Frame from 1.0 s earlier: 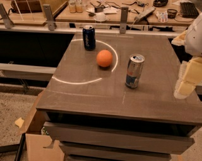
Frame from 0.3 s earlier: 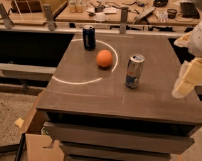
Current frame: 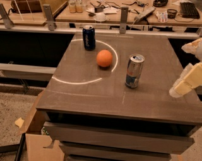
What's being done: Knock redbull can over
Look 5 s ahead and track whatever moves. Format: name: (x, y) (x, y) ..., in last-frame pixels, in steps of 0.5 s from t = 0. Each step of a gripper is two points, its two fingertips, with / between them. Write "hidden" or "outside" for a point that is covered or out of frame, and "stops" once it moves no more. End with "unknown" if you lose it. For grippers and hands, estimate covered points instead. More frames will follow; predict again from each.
silver and blue Red Bull can: (134, 71) (134, 71) (134, 71) (134, 71) (134, 71) (134, 71) (134, 71) (134, 71) (134, 71) (131, 62) (128, 58)
white gripper with cream fingers: (172, 93)/(183, 48) (163, 90)/(181, 50) (151, 91)/(173, 51) (145, 91)/(168, 53) (141, 91)/(164, 54) (137, 90)/(160, 56) (130, 88)/(151, 59) (125, 84)/(142, 62) (124, 75)/(136, 64) (122, 68)/(134, 55) (120, 65)/(131, 51)

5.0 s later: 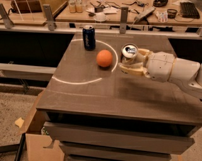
silver and blue Red Bull can: (128, 58) (128, 59) (126, 59) (125, 61) (124, 62) (123, 62) (123, 65) (123, 70) (123, 76) (122, 79) (121, 81)
white gripper with cream fingers: (120, 65)/(131, 51) (119, 66)/(129, 51) (118, 68)/(123, 50) (119, 71)/(120, 52) (119, 72)/(119, 53) (120, 72)/(117, 52) (123, 74)/(116, 57) (126, 77)/(115, 64) (129, 81)/(113, 72) (129, 83)/(112, 75) (129, 84)/(111, 77)

